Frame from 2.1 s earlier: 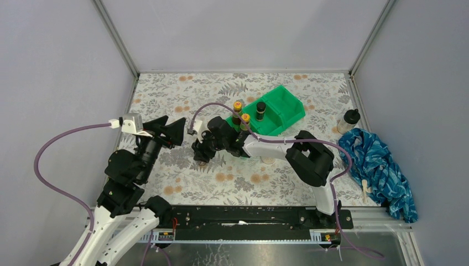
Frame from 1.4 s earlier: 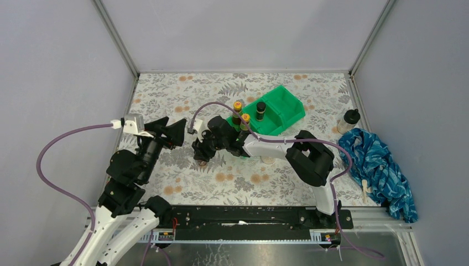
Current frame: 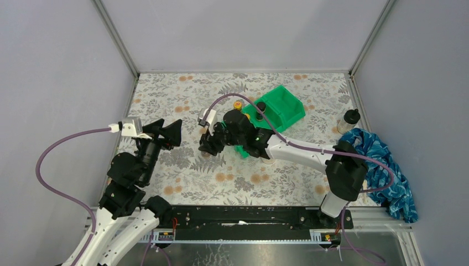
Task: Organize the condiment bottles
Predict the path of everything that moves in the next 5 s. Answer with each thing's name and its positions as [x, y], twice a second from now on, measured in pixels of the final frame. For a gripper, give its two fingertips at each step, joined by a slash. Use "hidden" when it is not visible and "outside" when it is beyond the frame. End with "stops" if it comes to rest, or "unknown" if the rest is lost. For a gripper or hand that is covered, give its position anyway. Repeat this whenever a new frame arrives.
small dark spice jar with black cap: [206, 149] [210, 142] [215, 135] hidden hidden hidden hidden [265, 91] [268, 99] [270, 107] [270, 113]
robot's right gripper: [199, 148]/[203, 139] [204, 141]/[209, 131] [208, 133]/[214, 123] [215, 115]/[222, 105] [222, 104]/[230, 95] [231, 98]/[239, 90] [242, 90]/[252, 83] [259, 82]/[270, 78] [264, 89]/[274, 88] [266, 95]/[276, 94] [266, 103]/[275, 102]

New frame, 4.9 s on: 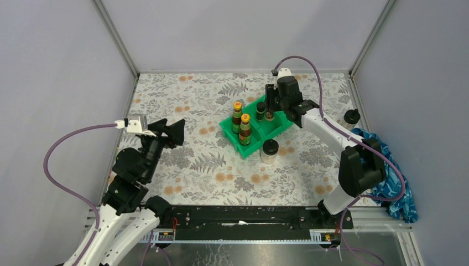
robot's right gripper: [266, 102]/[275, 101] [265, 108]/[274, 106] [265, 109]/[274, 107] [265, 108]/[274, 106] [265, 111]/[273, 109] [264, 112]/[273, 110] [264, 113]/[272, 111] [264, 114]/[272, 112] [264, 114]/[273, 112] [262, 114]/[275, 111] [262, 112]/[276, 109]

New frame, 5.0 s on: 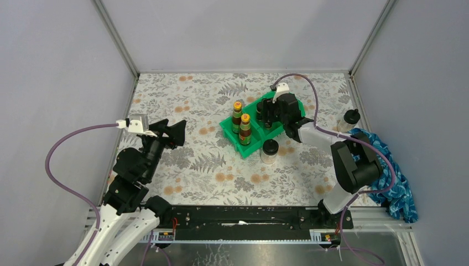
robot's left gripper: [168, 119]/[185, 120] [172, 119]/[189, 120] [188, 121]/[205, 124] [193, 122]/[209, 126] stops
robot's right gripper: [262, 111]/[276, 108] [265, 100]/[280, 97] [270, 107]/[286, 104] [275, 133]/[292, 130] [275, 147]/[291, 145] [273, 148]/[289, 147] [273, 148]/[290, 146] [273, 148]/[290, 147] [274, 148]/[291, 147] [270, 147]/[287, 145] [266, 151]/[284, 146]

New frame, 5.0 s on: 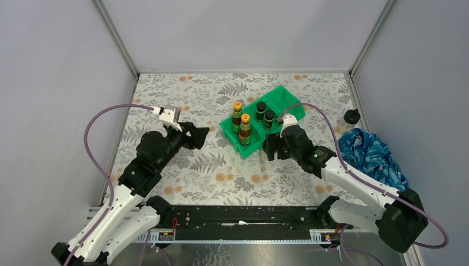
clear shaker bottle with black lid: [269, 151] [269, 151] [269, 151] [267, 151] [266, 150] [267, 150] [272, 148] [280, 138] [292, 120] [298, 101] [289, 94]
robot's right gripper: [266, 151]/[284, 146] [263, 151]/[281, 146] [262, 151]/[279, 146] [260, 150]/[277, 145] [261, 148]/[275, 144] [261, 148]/[275, 143] [267, 147]/[281, 143] [273, 137]/[288, 134] [288, 118]/[304, 118] [294, 95]/[310, 95] [285, 88]/[299, 87]

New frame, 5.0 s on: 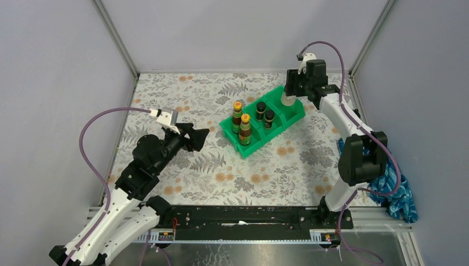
clear shaker bottle with black lid: [289, 94] [283, 93] [281, 93] [281, 94] [280, 95] stops
robot's right gripper: [286, 89]/[300, 88] [280, 88]/[293, 86] [279, 87]/[291, 85] [278, 90]/[290, 87] [275, 91]/[287, 87] [273, 93]/[285, 89] stops

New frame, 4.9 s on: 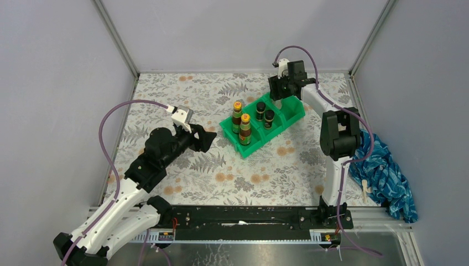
robot's right gripper: [270, 96]/[282, 92] [270, 96]/[282, 92] [271, 96]/[282, 92] [271, 96]/[282, 92] [269, 97]/[284, 91] [269, 94]/[284, 89] [279, 81]/[297, 76] [312, 98]/[334, 104] [332, 111]/[349, 127] [337, 118]/[349, 135] [336, 118]/[348, 134]

